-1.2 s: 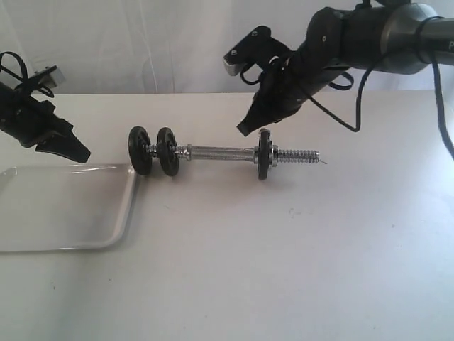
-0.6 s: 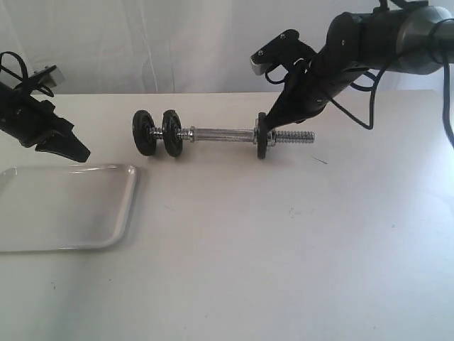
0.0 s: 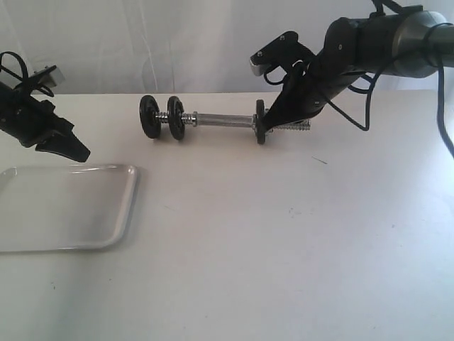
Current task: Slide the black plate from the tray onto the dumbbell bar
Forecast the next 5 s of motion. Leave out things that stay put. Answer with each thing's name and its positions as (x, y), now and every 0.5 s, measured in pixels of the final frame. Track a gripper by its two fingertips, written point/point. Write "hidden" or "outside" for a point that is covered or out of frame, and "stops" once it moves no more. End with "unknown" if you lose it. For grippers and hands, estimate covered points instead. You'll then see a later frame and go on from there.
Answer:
robot's left gripper: (86, 159)/(88, 159) (86, 159)/(88, 159) (86, 159)/(88, 159) (65, 155)/(67, 155) outside outside outside outside outside outside outside
robot's right gripper: (282, 118)/(282, 118) (286, 123)/(286, 123) (288, 112)/(288, 112) (336, 116)/(336, 116) (453, 154)/(453, 154) outside outside outside outside stops

